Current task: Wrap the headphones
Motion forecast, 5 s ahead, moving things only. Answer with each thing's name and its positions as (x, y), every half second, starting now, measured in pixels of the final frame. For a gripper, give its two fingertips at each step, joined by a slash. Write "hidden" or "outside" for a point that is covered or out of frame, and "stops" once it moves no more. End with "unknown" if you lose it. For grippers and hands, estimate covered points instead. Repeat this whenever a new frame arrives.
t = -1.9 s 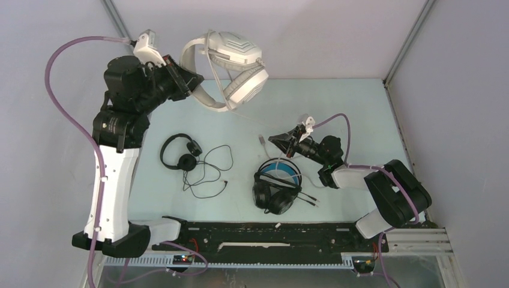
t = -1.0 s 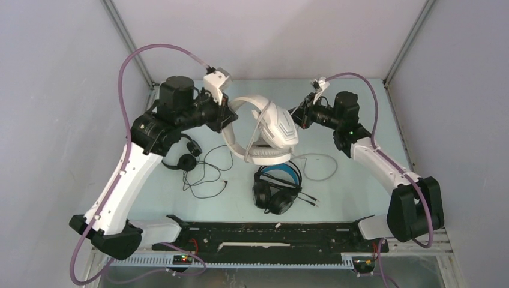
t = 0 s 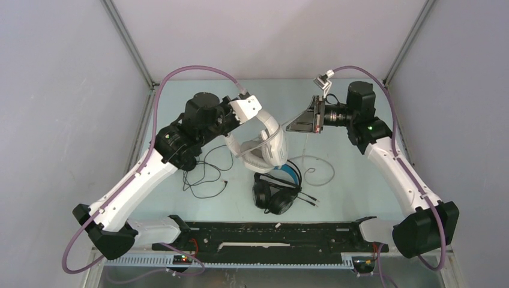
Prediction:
white headphones with grey cable: (259, 142) (260, 138) (260, 135) (260, 134) (262, 120) (262, 107) (262, 98) (257, 91) (255, 79) stops
robot's left gripper: (237, 111)/(237, 112) (236, 105)/(237, 106) (235, 108)/(236, 108) (235, 107)/(236, 108) (233, 105)/(234, 105) (232, 100)/(233, 101) (231, 97)/(232, 97) (227, 97)/(228, 97) (228, 88)/(229, 88) (231, 89)/(232, 88) (233, 87)/(234, 87)
robot's right gripper: (287, 127)/(287, 127) (285, 120)/(285, 120) (277, 116)/(277, 116) (269, 117)/(269, 117) (266, 119)/(267, 119) (265, 121)/(265, 121) (254, 125)/(254, 125) (246, 131)/(247, 131) (253, 142)/(255, 140) (260, 153)/(262, 149) (266, 156)/(266, 156)

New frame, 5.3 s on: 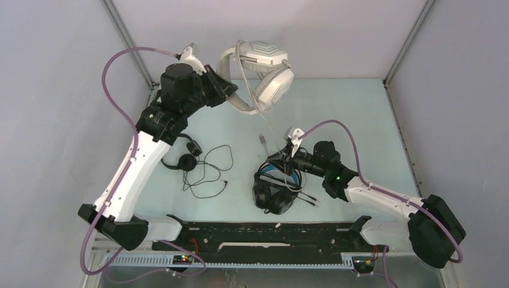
white headphones with grey cable: (257, 76) (257, 73) (257, 74) (264, 95) (271, 122) (272, 143) (263, 146) (263, 149) (261, 145) (260, 138) (259, 130)
robot's left gripper: (235, 87)/(236, 87) (238, 84)/(238, 84) (238, 85)/(238, 85) (244, 94)/(245, 94) (253, 116)/(254, 116) (249, 124)/(250, 125) (241, 120)/(242, 121) (243, 119)/(243, 120) (239, 117)/(239, 117) (233, 116)/(233, 116) (229, 116)/(230, 117)
robot's right gripper: (266, 159)/(267, 158) (269, 165)/(271, 162) (275, 160)/(276, 160) (291, 137)/(292, 136) (303, 116)/(304, 115) (303, 116)/(304, 116) (300, 124)/(301, 124) (298, 123)/(298, 123) (286, 128)/(286, 128) (271, 131)/(271, 131) (262, 128)/(263, 128)

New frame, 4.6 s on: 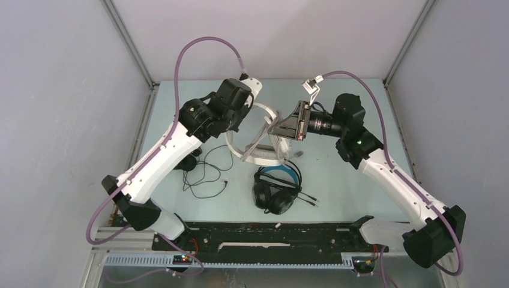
white headphones with grey cable: (259, 136) (259, 127) (259, 121) (257, 118) (257, 110) (255, 89) (256, 90) (255, 87) stops
robot's left gripper: (232, 115)/(233, 116) (230, 115)/(231, 115) (230, 115)/(231, 115) (228, 114)/(229, 114) (226, 109)/(227, 108) (224, 99)/(225, 99) (225, 102)/(226, 102) (225, 98)/(226, 97) stops
robot's right gripper: (268, 131)/(268, 131) (260, 127)/(260, 127) (255, 126)/(256, 126) (254, 124)/(254, 124) (253, 125)/(253, 125) (251, 135)/(251, 134) (260, 140)/(261, 139) (261, 156)/(263, 153) (260, 166)/(264, 160) (252, 171)/(256, 161) (250, 168)/(252, 161)

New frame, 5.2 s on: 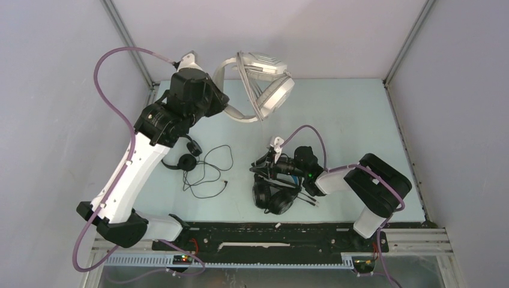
white headphones with grey cable: (255, 86) (262, 99) (267, 123) (260, 145) (251, 153) (252, 146) (254, 140) (255, 136) (257, 132) (259, 122) (262, 107)
robot's left gripper: (226, 98)/(226, 97) (236, 98)/(236, 98) (243, 115)/(243, 115) (236, 125)/(236, 125) (230, 125)/(231, 126) (230, 116)/(231, 116) (226, 113)/(227, 114) (225, 117)/(226, 118) (224, 120)/(225, 120) (224, 112)/(225, 112) (227, 98)/(228, 98)
robot's right gripper: (250, 168)/(251, 164) (261, 150)/(261, 150) (277, 130)/(278, 130) (285, 123)/(285, 123) (286, 135)/(286, 135) (279, 127)/(279, 127) (273, 121)/(274, 121) (270, 118)/(270, 118) (268, 116)/(268, 116) (263, 106)/(264, 107) (267, 108)/(269, 107)

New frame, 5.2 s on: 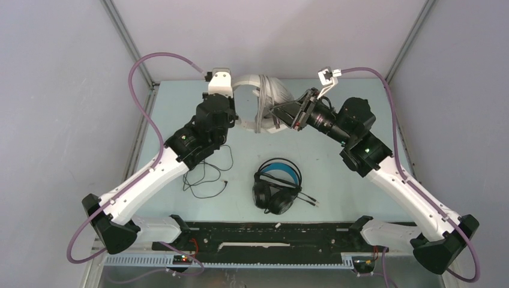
white headphones with grey cable: (263, 103) (261, 100) (261, 102) (260, 105) (259, 108) (260, 110) (260, 110) (262, 111) (258, 105) (253, 99) (247, 93)
robot's left gripper: (226, 96)/(227, 96) (224, 96)/(225, 96) (223, 98)/(224, 98) (225, 101)/(226, 101) (229, 107)/(230, 107) (233, 113)/(234, 113) (232, 113)/(233, 113) (234, 112)/(235, 112) (230, 106)/(231, 106) (222, 105)/(223, 105) (223, 100)/(224, 100)
robot's right gripper: (269, 109)/(271, 108) (269, 116)/(269, 116) (270, 115)/(273, 114) (267, 113)/(271, 112) (265, 112)/(265, 112) (264, 111)/(264, 110) (262, 111)/(264, 110) (269, 117)/(272, 116) (279, 126)/(296, 117) (290, 160)/(310, 153) (298, 164)/(320, 160)

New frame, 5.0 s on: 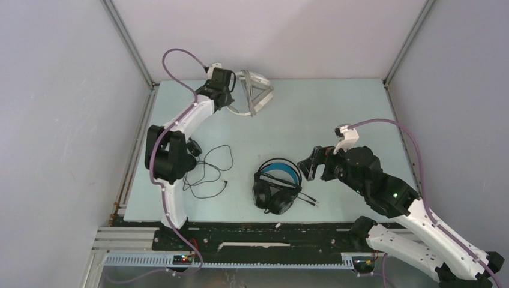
white headphones with grey cable: (250, 93) (218, 88) (202, 91) (203, 98) (200, 99) stops
robot's left gripper: (224, 101)/(224, 101) (192, 100)/(193, 100) (182, 106)/(183, 106) (184, 114)/(185, 113) (184, 115)/(187, 113) (183, 114)/(193, 105) (172, 98)/(188, 85) (167, 127)/(186, 114) (166, 152)/(183, 140) (161, 171)/(171, 158) (167, 167)/(169, 165)
robot's right gripper: (298, 163)/(320, 159) (294, 162)/(316, 158) (294, 159)/(315, 154) (299, 157)/(321, 152) (309, 155)/(332, 149) (310, 157)/(333, 150) (302, 164)/(325, 155) (298, 168)/(320, 158) (299, 167)/(321, 158) stops

